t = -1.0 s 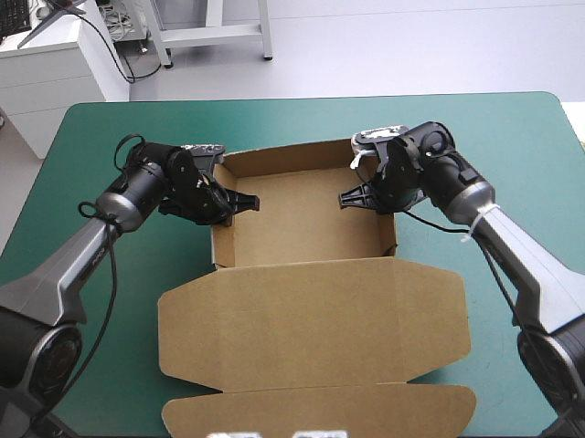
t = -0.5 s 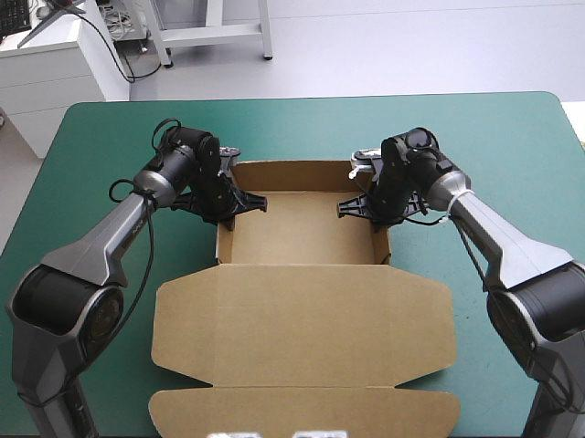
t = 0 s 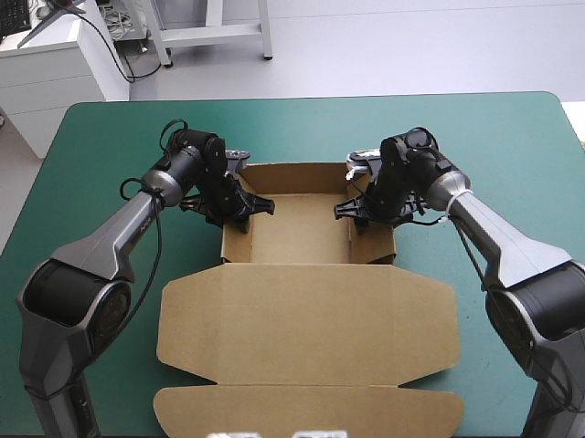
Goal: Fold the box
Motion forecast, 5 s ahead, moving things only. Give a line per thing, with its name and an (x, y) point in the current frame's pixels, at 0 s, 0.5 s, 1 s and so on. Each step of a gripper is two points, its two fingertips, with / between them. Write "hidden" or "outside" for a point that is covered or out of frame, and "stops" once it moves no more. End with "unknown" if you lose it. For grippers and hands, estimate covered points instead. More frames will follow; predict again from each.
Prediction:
open cardboard box: (308, 308) (307, 308) (306, 308) (306, 308) (306, 308) (321, 301) (345, 291) (368, 280) (468, 262) (507, 270) (512, 272)
left gripper: (214, 225)/(246, 233) (210, 193)/(258, 197) (198, 198)/(245, 205) (171, 258)/(196, 277) (144, 319)/(146, 349) (134, 344)/(126, 380) (132, 349)/(123, 386) (131, 354)/(120, 392) stops
right gripper: (359, 233)/(397, 225) (356, 205)/(403, 199) (355, 192)/(407, 186) (355, 200)/(406, 195) (355, 207)/(406, 205) (371, 203)/(413, 201) (398, 193)/(425, 191) (424, 182)/(436, 181) (552, 180)/(558, 180) (583, 203)/(583, 204) (577, 167)/(583, 177)

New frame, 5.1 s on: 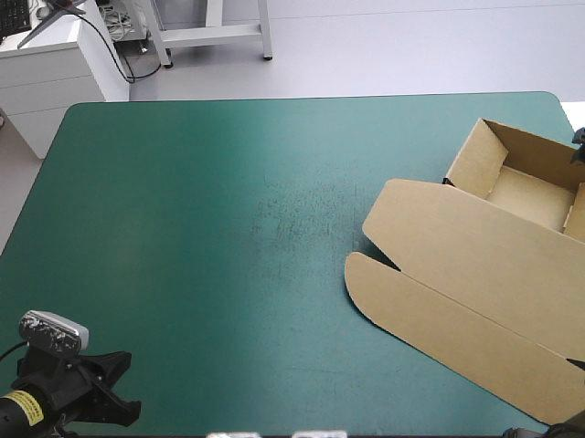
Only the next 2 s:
left gripper: (131, 354)/(119, 392) (125, 351)/(121, 377) (120, 348)/(122, 361) (117, 346)/(124, 350) (118, 343)/(125, 348)
right gripper: (576, 162)/(583, 173) (539, 210)/(548, 217) (502, 259)/(510, 260) (482, 297)/(490, 296) (491, 319)/(499, 317)

